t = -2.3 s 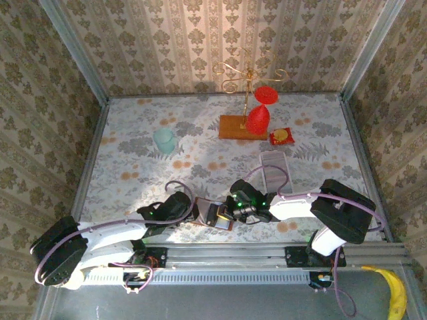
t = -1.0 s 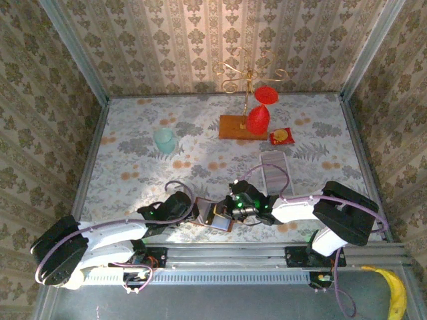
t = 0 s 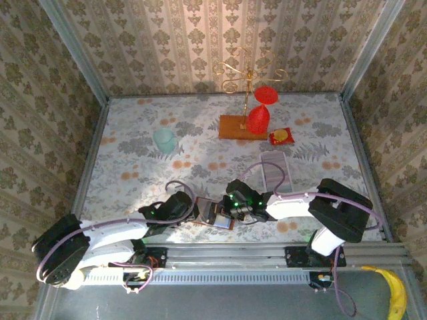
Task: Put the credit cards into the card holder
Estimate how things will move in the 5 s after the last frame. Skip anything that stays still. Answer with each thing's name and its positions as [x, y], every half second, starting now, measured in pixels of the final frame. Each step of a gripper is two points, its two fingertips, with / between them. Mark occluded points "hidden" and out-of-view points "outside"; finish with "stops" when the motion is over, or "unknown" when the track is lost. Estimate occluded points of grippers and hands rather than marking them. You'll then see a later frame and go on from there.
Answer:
robot's left gripper: [193, 210]/[197, 209] [193, 209]/[197, 208] [193, 209]/[197, 208] [194, 209]/[198, 208] [194, 209]/[198, 208] [194, 209]/[198, 208] [194, 209]/[198, 208] [194, 210]/[197, 209] [190, 212]/[193, 211] [184, 208]/[188, 206] [177, 210]/[187, 208]
robot's right gripper: [218, 211]/[218, 211] [211, 207]/[211, 207] [214, 203]/[221, 205] [223, 207]/[231, 208] [220, 207]/[229, 209] [215, 206]/[224, 209] [210, 205]/[219, 208] [204, 204]/[213, 207] [196, 201]/[204, 205] [180, 195]/[188, 199] [212, 171]/[223, 164]

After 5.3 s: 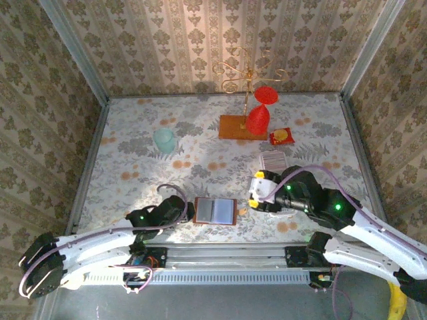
robot's left gripper: [180, 208]/[191, 206] [186, 208]/[197, 206] [189, 207]/[198, 206] [190, 206]/[199, 205] [191, 206]/[199, 205] [191, 206]/[199, 206] [188, 206]/[199, 205] [184, 203]/[200, 202] [188, 204]/[192, 204] [190, 208]/[190, 208] [190, 209]/[190, 209]
robot's right gripper: [250, 198]/[255, 178] [284, 205]/[281, 184] [280, 204]/[277, 185] [279, 202]/[277, 190] [280, 199]/[279, 196] [282, 201]/[282, 201] [274, 192]/[274, 192] [246, 200]/[246, 200] [227, 204]/[227, 204] [226, 201]/[226, 201] [223, 200]/[223, 200]

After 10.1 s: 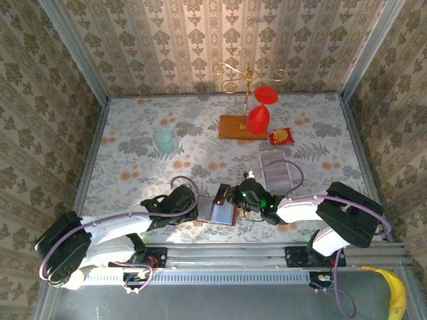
black credit card: [222, 195] [219, 196] [218, 202] [216, 205] [215, 208] [213, 208] [211, 207] [209, 207] stops
robot's right gripper: [227, 193]/[227, 193] [224, 194]/[224, 194] [223, 201]/[223, 201] [221, 206]/[221, 206] [222, 208]/[222, 208] [219, 207]/[220, 208] [217, 207]/[217, 207] [215, 205]/[216, 205] [218, 202]/[225, 204] [227, 207]/[234, 208] [225, 211]/[233, 212]

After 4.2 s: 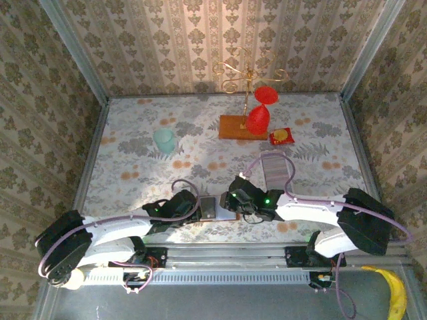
robot's left gripper: [198, 211]/[200, 211] [196, 212]/[200, 211] [190, 213]/[196, 212] [191, 213]/[197, 213] [192, 213]/[197, 212] [195, 212]/[197, 211] [200, 210]/[201, 210] [199, 210]/[200, 210] [196, 212]/[197, 212] [186, 210]/[189, 210] [188, 199]/[193, 199]
robot's right gripper: [223, 201]/[231, 203] [227, 210]/[234, 211] [226, 211]/[233, 212] [224, 212]/[233, 213] [220, 211]/[229, 212] [210, 208]/[220, 210] [206, 205]/[215, 208] [209, 206]/[218, 209] [214, 205]/[225, 209] [225, 196]/[238, 194] [248, 194]/[255, 173]

